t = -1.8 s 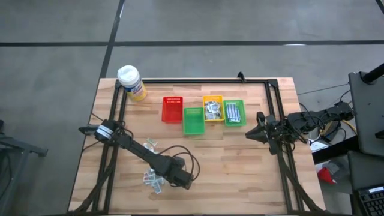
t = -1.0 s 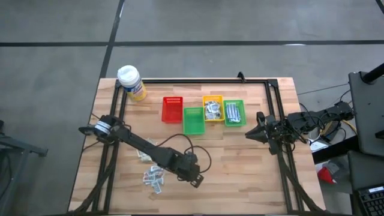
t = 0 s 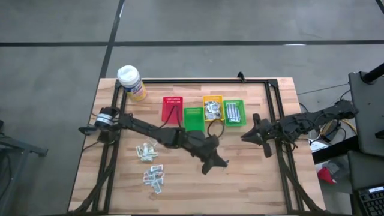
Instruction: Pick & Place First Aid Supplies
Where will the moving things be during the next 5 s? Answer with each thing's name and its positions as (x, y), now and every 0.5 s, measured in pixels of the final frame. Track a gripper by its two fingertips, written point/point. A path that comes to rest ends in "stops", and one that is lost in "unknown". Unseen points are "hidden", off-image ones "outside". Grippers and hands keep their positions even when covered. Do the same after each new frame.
silver first aid packet: (226, 164) (225, 158) (224, 151) (223, 145) (223, 145) (224, 143) (224, 143) (225, 142) (225, 141) (225, 140) (224, 125)
robot's left gripper: (226, 163)/(226, 163) (224, 151)/(224, 151) (223, 141)/(223, 141) (222, 142)/(222, 142) (222, 141)/(222, 141) (223, 141)/(223, 141) (222, 140)/(222, 140) (223, 140)/(223, 140) (224, 138)/(224, 138) (225, 133)/(222, 137) (217, 126)/(217, 130)
robot's right gripper: (242, 140)/(241, 138) (238, 140)/(237, 138) (232, 139)/(231, 133) (230, 139)/(228, 132) (229, 140)/(227, 134) (225, 142)/(224, 137) (226, 141)/(225, 139) (227, 141)/(227, 141) (227, 139)/(227, 139) (227, 138)/(227, 138) (227, 125)/(227, 125)

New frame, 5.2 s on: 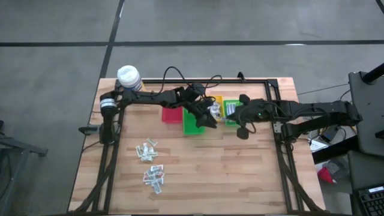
silver first aid packet: (223, 119) (220, 112) (218, 110) (214, 108) stops
robot's left gripper: (216, 121)/(216, 126) (213, 108)/(213, 113) (199, 101)/(199, 107) (180, 105)/(181, 111) (173, 107)/(173, 113) stops
robot's right gripper: (226, 118)/(226, 118) (224, 109)/(224, 109) (219, 107)/(219, 107) (212, 107)/(212, 107) (213, 108)/(213, 108) (213, 110)/(213, 110) (214, 110)/(214, 108) (215, 109)/(216, 105) (217, 108)/(217, 104) (227, 113)/(227, 109) (238, 115)/(238, 111)

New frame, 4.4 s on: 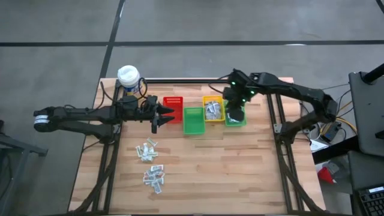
robot's left gripper: (172, 109)/(173, 115) (173, 110)/(173, 116) (169, 115)/(170, 120) (165, 129)/(168, 134) (158, 137)/(164, 140) (152, 136)/(158, 141) (152, 135)/(158, 139) (148, 134)/(154, 138) stops
robot's right gripper: (225, 112)/(225, 108) (235, 115)/(235, 110) (247, 116)/(247, 112) (249, 116)/(249, 113) (250, 118)/(250, 115) stops

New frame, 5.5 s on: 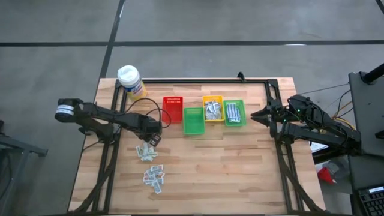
white and green sachet: hidden hidden (178, 131) (188, 132) (196, 132) (195, 137) (195, 135) (197, 122) stops
robot's left gripper: (150, 136)/(151, 137) (154, 135)/(154, 135) (169, 128)/(169, 128) (185, 126)/(185, 126) (192, 126)/(192, 126) (191, 131)/(191, 131) (193, 130)/(193, 130) (196, 114)/(196, 114) (194, 112)/(194, 112) (194, 116)/(194, 116) (195, 116)/(195, 116)

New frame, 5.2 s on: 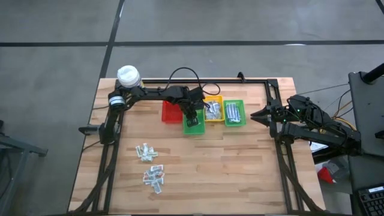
robot's left gripper: (195, 115)/(195, 116) (190, 112)/(191, 116) (174, 123)/(176, 127) (157, 138)/(160, 141) (144, 145)/(148, 147) (133, 149)/(138, 150) (135, 149)/(140, 150) (136, 150)/(140, 151) (136, 150)/(139, 151) (137, 149)/(138, 150) (142, 145)/(143, 145)

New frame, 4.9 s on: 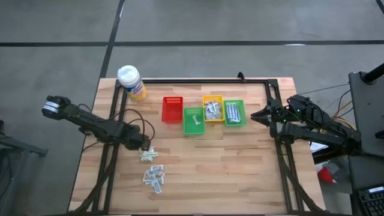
white and green sachet: (140, 149) hidden (169, 120) (180, 114) hidden hidden hidden hidden hidden hidden hidden
robot's left gripper: (140, 147)/(140, 147) (152, 132)/(152, 132) (166, 114)/(166, 114) (181, 108)/(181, 108) (195, 105)/(195, 105) (196, 112)/(196, 112) (195, 118)/(195, 118) (194, 117)/(196, 119) (186, 112)/(190, 117) (171, 119)/(175, 124) (163, 132)/(167, 137)

